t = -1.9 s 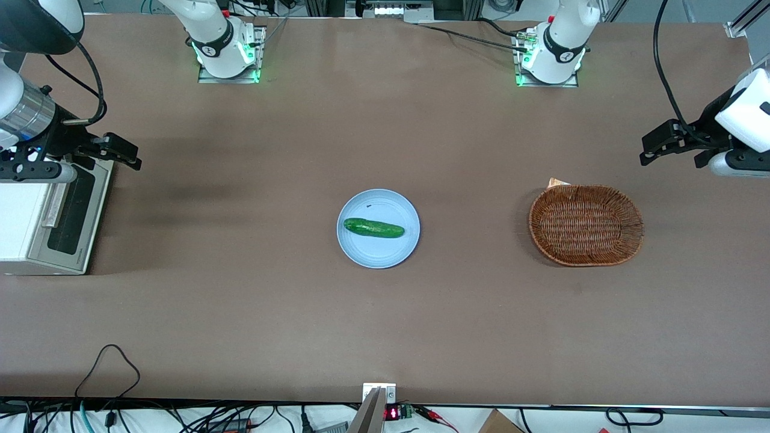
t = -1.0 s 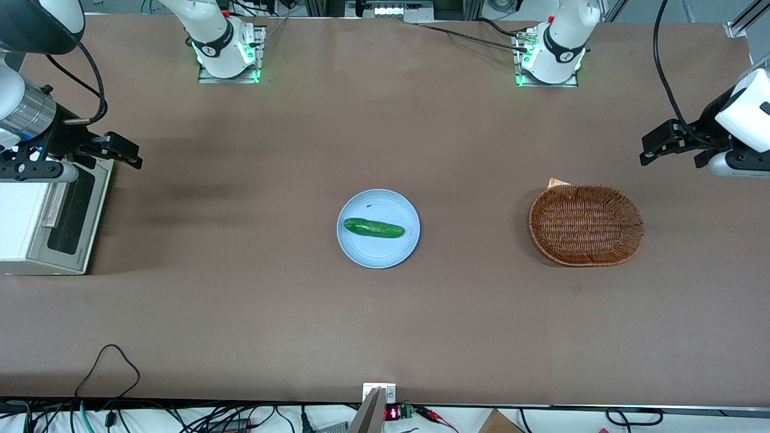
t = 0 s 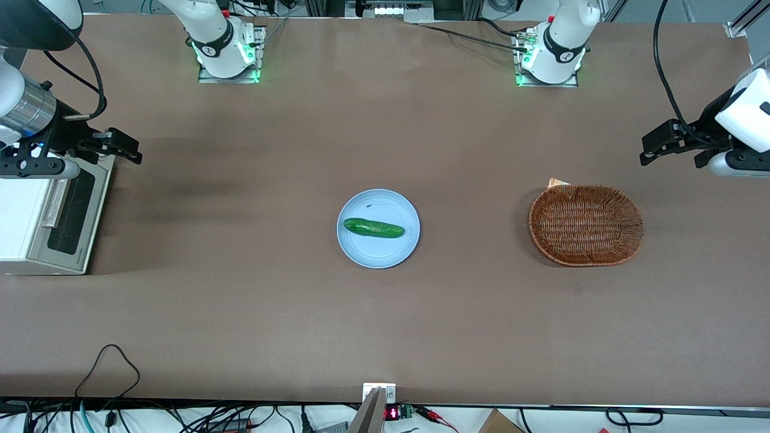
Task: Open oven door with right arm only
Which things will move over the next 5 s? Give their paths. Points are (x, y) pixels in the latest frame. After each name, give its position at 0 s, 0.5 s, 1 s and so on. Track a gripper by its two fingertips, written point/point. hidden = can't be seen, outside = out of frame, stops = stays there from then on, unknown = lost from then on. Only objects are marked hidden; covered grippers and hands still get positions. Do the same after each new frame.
left gripper: (141, 162)/(137, 147) (128, 161)/(124, 138) (122, 157)/(120, 136) (97, 180)/(96, 160) (73, 201)/(73, 183) (59, 210)/(61, 195) stops

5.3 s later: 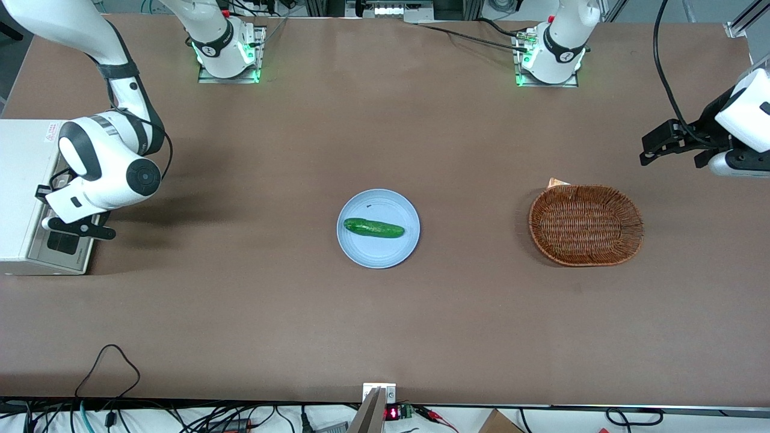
silver oven door with glass window: (72, 210) (72, 210) (78, 210) (89, 211) (101, 212) (109, 214) (115, 217) (119, 219) stops
left gripper: (57, 207)/(59, 197) (57, 207)/(59, 197) (66, 208)/(68, 198) (90, 209)/(92, 199) (114, 211)/(117, 202) (131, 215)/(133, 205) (144, 219)/(147, 210) (152, 223)/(154, 213) (156, 225)/(158, 216) stops

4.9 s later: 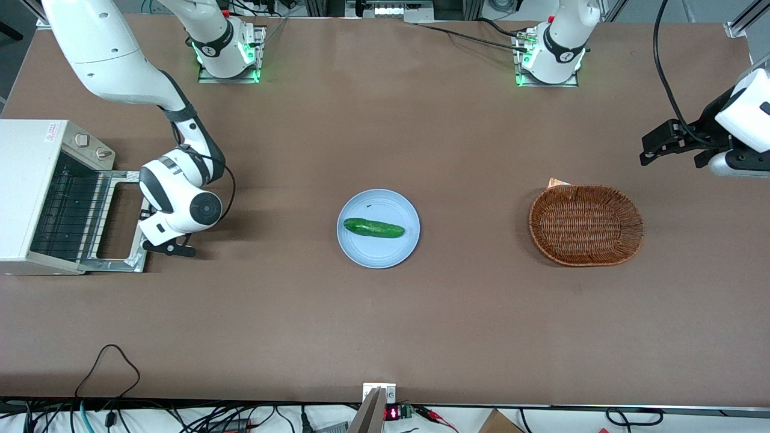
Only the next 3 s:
left gripper: (158, 227)/(160, 218) (154, 226)/(156, 215) (163, 210)/(165, 199) (169, 190)/(170, 181) (151, 177)/(152, 168) (161, 170)/(158, 155) (144, 161)/(142, 147)

